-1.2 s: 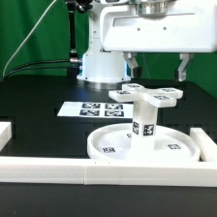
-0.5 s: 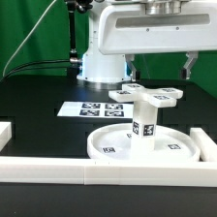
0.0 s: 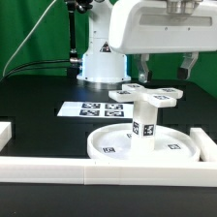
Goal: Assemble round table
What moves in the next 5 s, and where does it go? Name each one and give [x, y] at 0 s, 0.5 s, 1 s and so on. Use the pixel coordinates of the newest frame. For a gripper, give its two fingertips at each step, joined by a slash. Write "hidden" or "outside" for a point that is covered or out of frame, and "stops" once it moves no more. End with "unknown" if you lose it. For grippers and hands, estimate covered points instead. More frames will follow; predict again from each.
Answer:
gripper: [149, 81]/[179, 78] [150, 84]/[172, 79] [144, 86]/[161, 80] [138, 92]/[155, 85] [139, 94]/[155, 87] [135, 95]/[152, 88] [135, 95]/[151, 88] [143, 93]/[157, 86] [141, 96]/[151, 87] [139, 98]/[150, 90] [137, 102]/[149, 94]

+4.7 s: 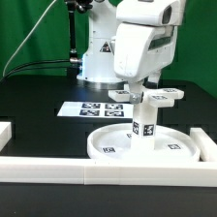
gripper: [138, 101]/[150, 92] [138, 101]/[147, 94] [134, 99]/[152, 96] [134, 98]/[158, 97] [134, 97]/[160, 99] [136, 96]/[158, 100] [139, 95]/[154, 101] [142, 95]/[150, 101] [148, 95]/[144, 101] [151, 94]/[139, 100] [154, 85]/[141, 91]

